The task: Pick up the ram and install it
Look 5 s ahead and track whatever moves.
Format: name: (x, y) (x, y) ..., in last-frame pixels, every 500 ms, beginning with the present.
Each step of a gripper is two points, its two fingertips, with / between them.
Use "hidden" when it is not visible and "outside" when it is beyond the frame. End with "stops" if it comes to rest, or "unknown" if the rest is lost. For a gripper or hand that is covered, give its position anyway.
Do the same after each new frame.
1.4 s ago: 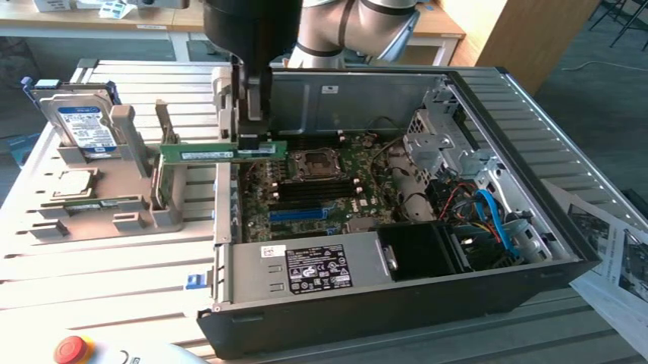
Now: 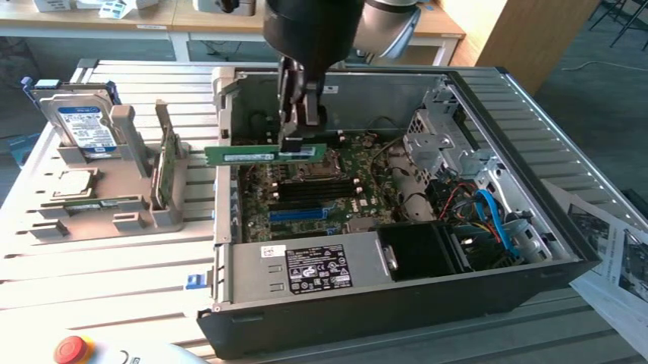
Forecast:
green RAM stick: (265, 154) (279, 154) (292, 154) (303, 155) (311, 155) (319, 155) (326, 155) (325, 152) (324, 149) (324, 144) (324, 138)
gripper: (286, 149)/(286, 150) (300, 150)/(301, 151) (314, 150)/(314, 151) (327, 150)/(327, 152) (338, 151)/(339, 152) (347, 151)/(347, 152) (347, 151)/(348, 152) (347, 149)/(347, 150) (346, 144)/(346, 146) (345, 138)/(346, 140) (345, 133)/(345, 134)

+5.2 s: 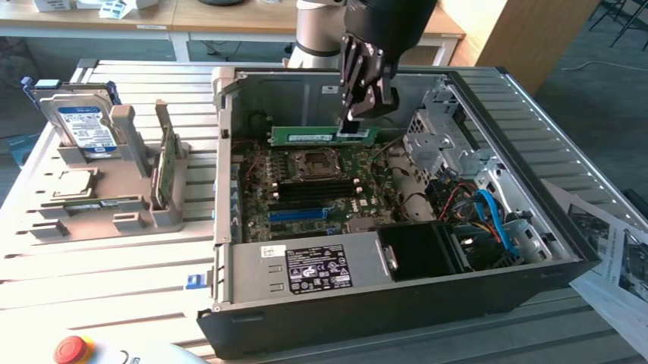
green RAM stick: (324, 135) (324, 130) (324, 124) (324, 119) (324, 115) stops
gripper: (345, 130)/(345, 131) (345, 124)/(345, 125) (344, 119)/(344, 120) (344, 114)/(344, 115) (343, 109)/(343, 110) stops

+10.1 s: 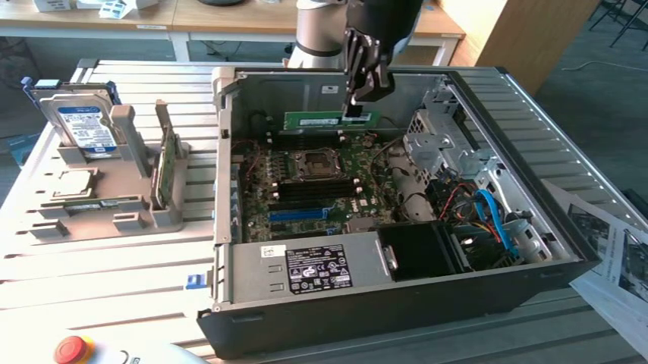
green RAM stick: (331, 120) (330, 125) (330, 130) (329, 134) (328, 139) (327, 143) (326, 148) (326, 152) (324, 157) (323, 161) (322, 165)
gripper: (349, 114)/(350, 115) (348, 119)/(348, 120) (347, 124)/(347, 125) (346, 129)/(346, 130) (345, 134)/(345, 135) (344, 138)/(344, 139) (343, 143)/(343, 144) (342, 147)/(342, 148) (341, 152)/(341, 153) (339, 156)/(340, 157) (338, 160)/(338, 161)

